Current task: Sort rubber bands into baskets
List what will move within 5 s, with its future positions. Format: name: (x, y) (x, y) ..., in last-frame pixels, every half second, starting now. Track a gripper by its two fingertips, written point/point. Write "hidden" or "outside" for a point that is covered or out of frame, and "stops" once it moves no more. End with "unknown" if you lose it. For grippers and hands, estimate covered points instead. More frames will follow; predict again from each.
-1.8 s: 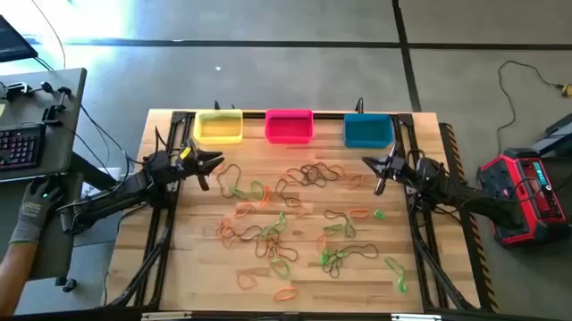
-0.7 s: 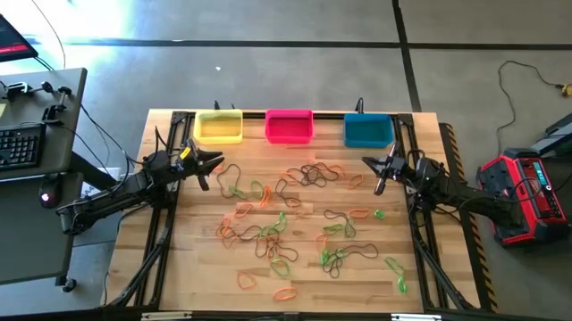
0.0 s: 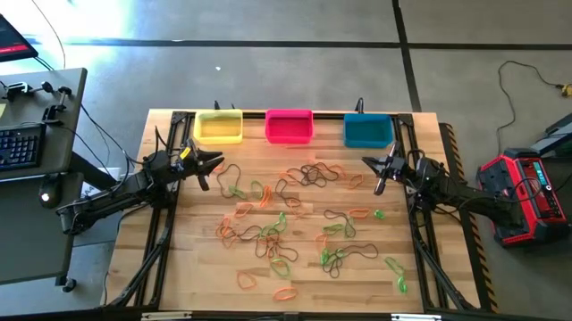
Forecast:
robot's right gripper: (363, 158)/(363, 158) (363, 158)/(363, 158) (363, 158)/(363, 158) (363, 158)/(363, 158) (366, 154)/(366, 154) (368, 152)/(368, 152) (364, 153)/(364, 153) (352, 167)/(355, 163) (344, 174)/(349, 168) (338, 177)/(344, 168) (335, 164)/(336, 162)

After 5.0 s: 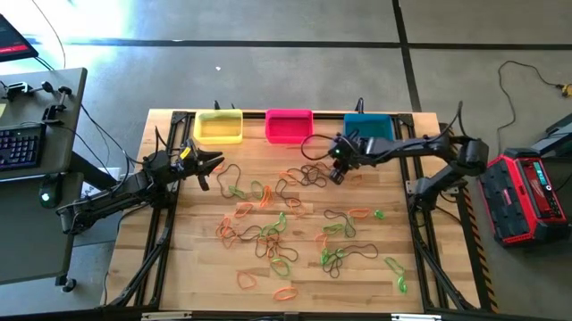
orange rubber band: (336, 172) (336, 172) (336, 172) (336, 172) (334, 171) (317, 156) (294, 130) (292, 119) hidden hidden (300, 127)
robot's right gripper: (335, 164)/(336, 162) (341, 171)/(344, 167) (341, 176)/(347, 170) (342, 176)/(345, 172) (348, 172)/(348, 172) (320, 159)/(320, 159) (301, 125)/(301, 125) (296, 121)/(298, 120) (301, 129)/(301, 127) (303, 153)/(303, 153) (332, 178)/(332, 177)

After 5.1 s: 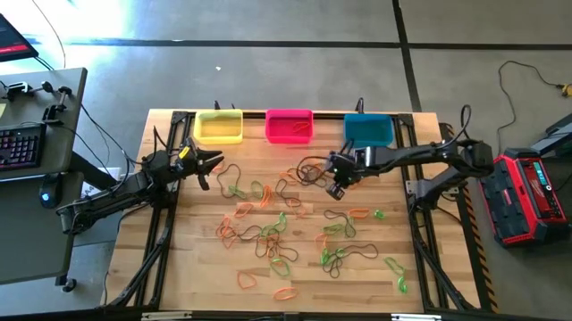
orange rubber band: (356, 181) hidden hidden hidden hidden hidden (322, 152) hidden hidden hidden hidden
robot's right gripper: (337, 181)/(338, 180) (350, 183)/(355, 181) (350, 181)/(353, 180) (347, 179)/(350, 178) (346, 180)/(348, 179) (344, 177)/(344, 177) (316, 149)/(316, 149) (294, 128)/(294, 128) (296, 129)/(296, 129) (294, 128)/(297, 125) (286, 130)/(286, 130)

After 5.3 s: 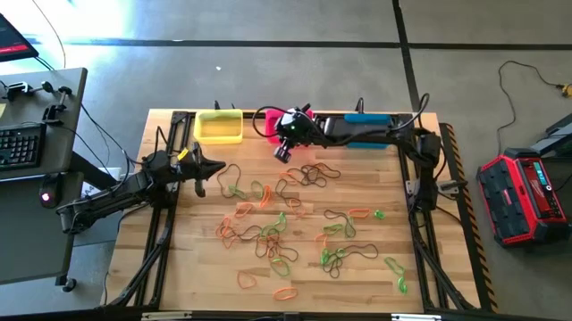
orange rubber band: (322, 169) (322, 169) hidden hidden hidden (322, 169) (322, 169) (322, 169) (314, 153) (304, 134) (298, 122)
robot's right gripper: (277, 137)/(277, 137) (272, 146)/(272, 146) (301, 154)/(301, 154) (307, 161)/(310, 157) (311, 161)/(313, 159) (307, 159)/(307, 158) (311, 159)/(314, 155) (311, 161)/(313, 159) (298, 152)/(298, 152) (292, 125)/(292, 125) (294, 121)/(294, 121)

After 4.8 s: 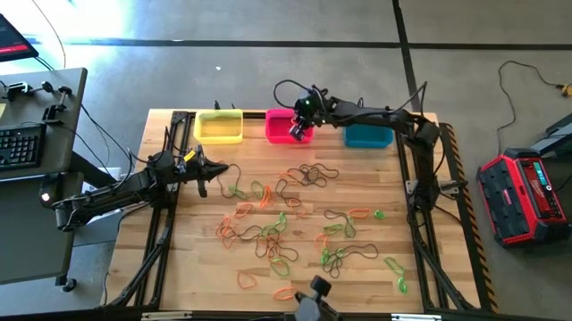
orange rubber band: (215, 167) (215, 167) (215, 167) hidden hidden hidden hidden hidden hidden hidden (253, 132)
robot's left gripper: (228, 167)/(228, 167) (228, 167)/(228, 167) (227, 160)/(227, 160) (229, 163)/(229, 163) (231, 166)/(231, 166) (226, 159)/(227, 160) (216, 163)/(220, 166) (220, 167)/(224, 170) (218, 166)/(219, 166) (233, 161)/(233, 161) (253, 144)/(253, 144)
robot's right gripper: (294, 121)/(294, 121) (293, 126)/(293, 126) (292, 132)/(294, 130) (285, 122)/(285, 122) (295, 132)/(295, 132) (302, 145)/(302, 145) (301, 149)/(301, 149) (301, 149)/(301, 149) (301, 149)/(301, 149) (301, 151)/(301, 151) (305, 152)/(305, 152)

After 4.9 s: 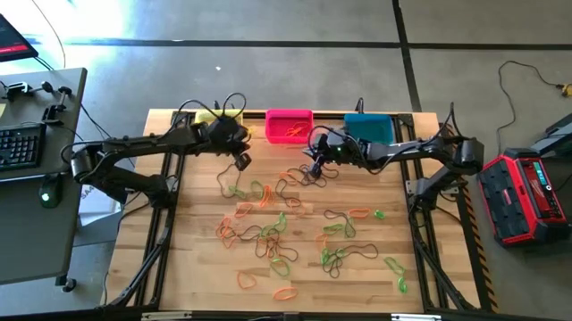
orange rubber band: (248, 133) (271, 128) (281, 127) (282, 130) (281, 134) stops
robot's left gripper: (249, 146)/(249, 146) (272, 133)/(272, 133) (282, 130)/(282, 130) (279, 132)/(279, 132) (278, 127)/(280, 131) (279, 118)/(280, 121) (269, 129)/(270, 132) (260, 144)/(261, 147) (261, 149)/(262, 152) stops
robot's right gripper: (304, 151)/(304, 151) (306, 154)/(306, 154) (307, 154)/(307, 154) (307, 154)/(307, 154) (307, 153)/(307, 153) (306, 155)/(306, 155) (299, 169)/(300, 166) (294, 176)/(297, 171) stops

